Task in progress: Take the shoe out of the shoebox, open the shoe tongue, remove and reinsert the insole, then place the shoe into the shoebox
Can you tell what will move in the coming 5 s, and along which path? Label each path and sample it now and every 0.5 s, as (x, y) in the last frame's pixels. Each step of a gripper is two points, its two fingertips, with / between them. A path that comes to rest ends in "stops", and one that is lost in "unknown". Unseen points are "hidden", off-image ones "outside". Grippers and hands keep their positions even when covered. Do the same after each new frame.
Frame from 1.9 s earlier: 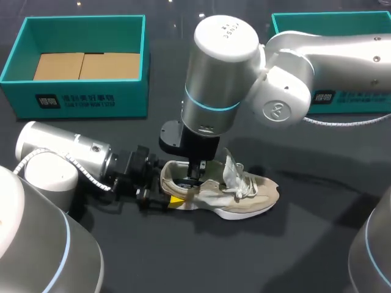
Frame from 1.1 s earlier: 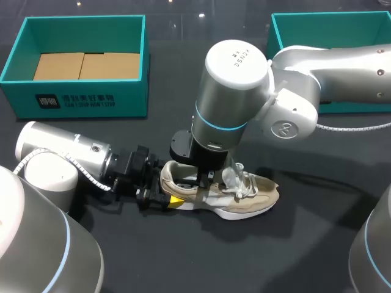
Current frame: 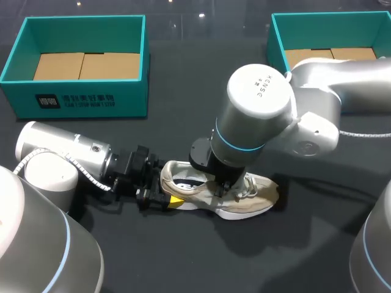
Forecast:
black insole with white logo: (221, 194) (221, 194) (221, 194) (221, 193) (221, 193) (222, 191) (220, 189) (215, 187) (211, 184) stops
robot's right gripper: (217, 186)/(217, 186) (214, 190)/(216, 180) (212, 197)/(215, 186) (213, 198)/(214, 196) (214, 197)/(214, 196) (217, 192)/(217, 190) (221, 186)/(220, 185) (207, 180)/(207, 179) (204, 183)/(199, 170) (200, 177)/(197, 164) (195, 179)/(194, 156)

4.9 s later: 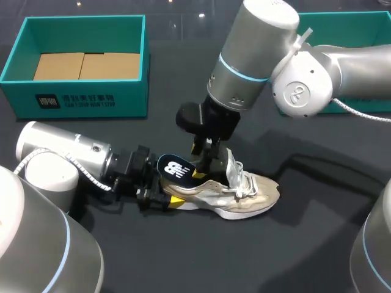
black insole with white logo: (211, 184) (211, 184) (211, 184) (211, 184) (211, 184) (211, 185) (211, 185) (211, 186) (202, 175) (189, 160) (182, 150)
robot's right gripper: (195, 177)/(194, 157) (189, 180)/(190, 158) (191, 174)/(191, 161) (188, 171)/(188, 164) (186, 173)/(185, 167) (188, 180)/(186, 176) (189, 182)/(187, 178) (186, 183)/(185, 180) (176, 174)/(176, 173) (168, 167)/(168, 166) (160, 145)/(160, 144)

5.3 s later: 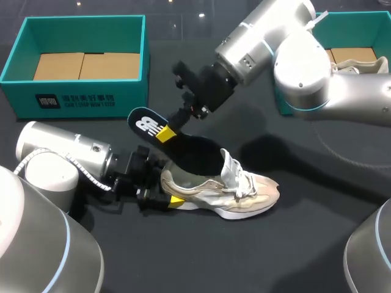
black insole with white logo: (182, 148) (183, 124) (203, 119) (220, 117) (240, 120) (254, 107) (265, 110) (270, 117) (277, 119) (280, 120) (283, 120)
robot's right gripper: (158, 140)/(157, 139) (161, 113)/(161, 112) (175, 97)/(175, 97) (197, 95)/(197, 95) (223, 92)/(223, 92) (239, 79)/(239, 79) (255, 82)/(255, 81) (259, 86)/(259, 86) (263, 90)/(263, 89) (268, 93)/(268, 92) (269, 93)/(269, 92)

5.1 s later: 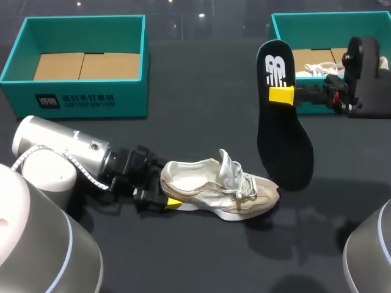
robot's left gripper: (185, 177)/(181, 203) (172, 175)/(166, 203) (163, 172)/(155, 201) (163, 168)/(155, 197) (165, 164)/(158, 192) (164, 162)/(159, 191) (171, 152)/(168, 181) (191, 139)/(188, 167) (202, 143)/(199, 170) (211, 155)/(208, 174) (212, 163)/(210, 179)

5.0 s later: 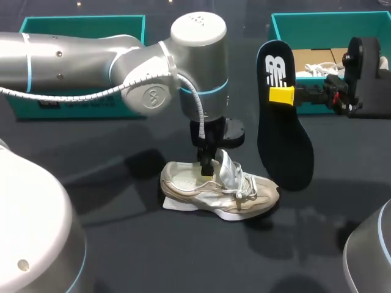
beige and white sneaker: (219, 190) (219, 190) (220, 184) (210, 180) (201, 182) (197, 184) (192, 188) (190, 192) (192, 193) (190, 185) (193, 180)
robot's left gripper: (212, 163)/(210, 179) (211, 175)/(211, 176) (213, 169)/(212, 170) (206, 163)/(206, 164) (200, 164)/(199, 165) (201, 167)/(200, 167) (199, 171)/(197, 172) (198, 180)/(197, 180) (200, 178)/(198, 178) (198, 170)/(197, 170) (202, 166)/(201, 166)

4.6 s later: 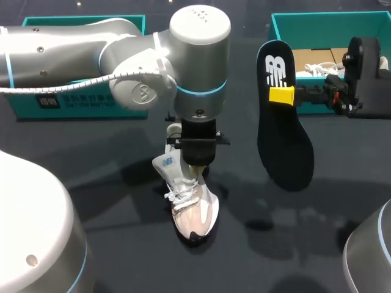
beige and white sneaker: (189, 183) (194, 179) (196, 184) stops
black insole with white logo: (283, 120) (283, 120) (283, 120) (283, 120) (283, 120) (283, 120) (286, 120) (284, 114) (272, 90) (263, 84) (250, 79)
robot's left gripper: (198, 169)/(197, 169) (203, 166)/(202, 166) (208, 174)/(207, 174) (219, 176)/(202, 177) (227, 143)/(195, 153) (218, 116)/(189, 133) (208, 107)/(186, 129) (188, 92)/(177, 121) (176, 79)/(175, 111) (172, 71)/(175, 103) (180, 60)/(181, 89)
robot's right gripper: (269, 93)/(269, 92) (269, 93)/(269, 92) (269, 93)/(269, 92) (269, 93)/(269, 92) (269, 93)/(269, 92) (269, 93)/(269, 92) (269, 93)/(269, 92) (272, 86)/(272, 85) (256, 60)/(256, 61) (251, 55)/(251, 56) (235, 49)/(235, 49)

